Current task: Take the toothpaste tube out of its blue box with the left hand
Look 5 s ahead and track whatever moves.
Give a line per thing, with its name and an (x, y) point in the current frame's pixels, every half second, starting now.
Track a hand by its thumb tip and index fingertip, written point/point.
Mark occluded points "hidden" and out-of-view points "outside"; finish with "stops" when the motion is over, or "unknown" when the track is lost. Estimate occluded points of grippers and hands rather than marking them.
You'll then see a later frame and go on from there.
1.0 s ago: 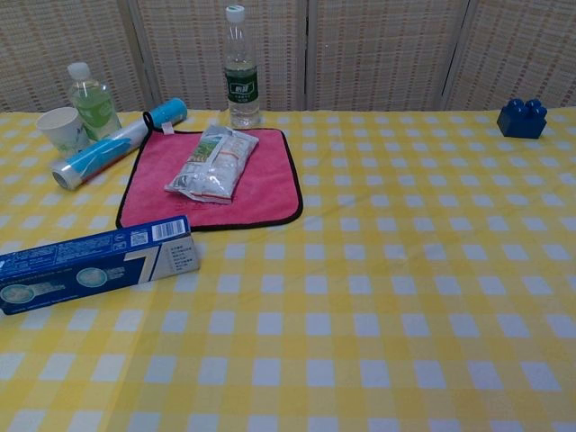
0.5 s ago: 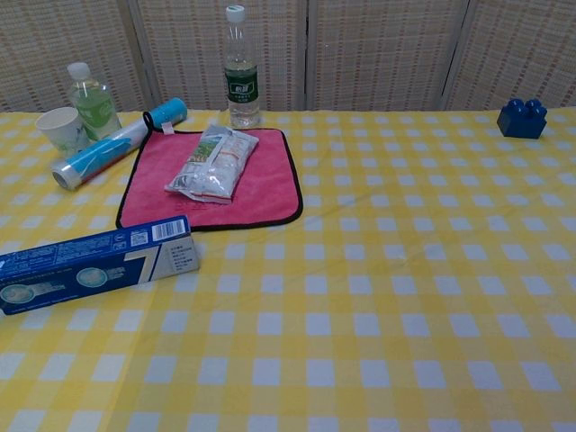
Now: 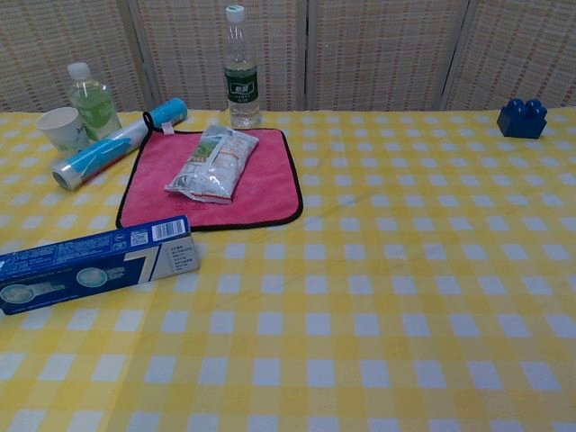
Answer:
blue toothpaste box: (95, 264) (95, 264) (95, 264) (95, 264) (91, 253) (76, 219) (85, 123) (89, 122) (43, 100) (63, 146) (138, 222)
white toothpaste tube: hidden hidden hidden hidden hidden hidden hidden (205, 185) (196, 187) (181, 217) (181, 217)
left robot hand: outside (0, 274)/(52, 181) (3, 297)/(82, 210) (37, 295)/(76, 246) (39, 283)/(64, 237) (20, 237)/(42, 195) (17, 131)/(40, 85) (38, 129)/(68, 83) (0, 109)/(6, 59) (15, 157)/(24, 106) (77, 229)/(108, 178)

